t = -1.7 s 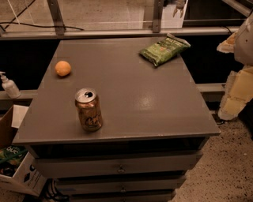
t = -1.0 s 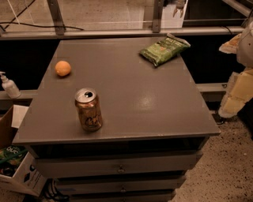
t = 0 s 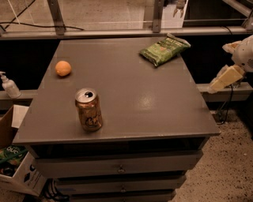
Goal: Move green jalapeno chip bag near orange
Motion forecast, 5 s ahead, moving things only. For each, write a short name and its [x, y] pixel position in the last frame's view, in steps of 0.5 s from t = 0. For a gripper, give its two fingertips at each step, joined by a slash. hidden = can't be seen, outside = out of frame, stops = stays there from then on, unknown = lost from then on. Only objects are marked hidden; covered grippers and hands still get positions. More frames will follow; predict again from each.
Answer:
green jalapeno chip bag: [164, 50] [164, 50] [164, 50] [164, 50] [164, 50] [164, 50] [164, 50] [160, 50] [151, 50] stops
robot gripper: [210, 90]/[223, 47] [192, 79]/[209, 43] [182, 72]/[201, 41] [177, 69]/[197, 40] [173, 66]/[195, 39] [169, 61]/[193, 37] [164, 60]/[189, 38] [161, 59]/[182, 40] [162, 57]/[171, 43] [166, 54]/[168, 49] [167, 52]/[169, 48]

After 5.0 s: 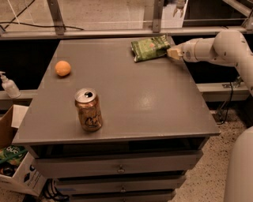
green jalapeno chip bag: [151, 49] [150, 50] [143, 49] [132, 48] [121, 47] [110, 50] [100, 55] [91, 60] [85, 63] [82, 64] [81, 64]
robot gripper: [167, 52]/[169, 48] [166, 44]/[168, 40] [159, 40]/[161, 36] [147, 38]/[149, 34] [136, 36]/[138, 32] [125, 39]/[127, 35] [114, 43]/[116, 39] [105, 48]/[107, 44] [99, 50]/[101, 47] [97, 51]/[99, 47] [97, 52]/[99, 48]

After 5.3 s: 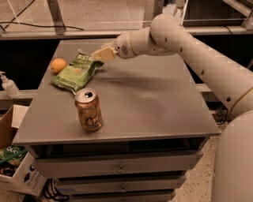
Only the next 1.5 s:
orange: [59, 65] [55, 63] [55, 61] [55, 61]
robot gripper: [92, 57]/[102, 47] [92, 61]/[113, 42] [99, 60]/[123, 40] [118, 54]/[143, 36]

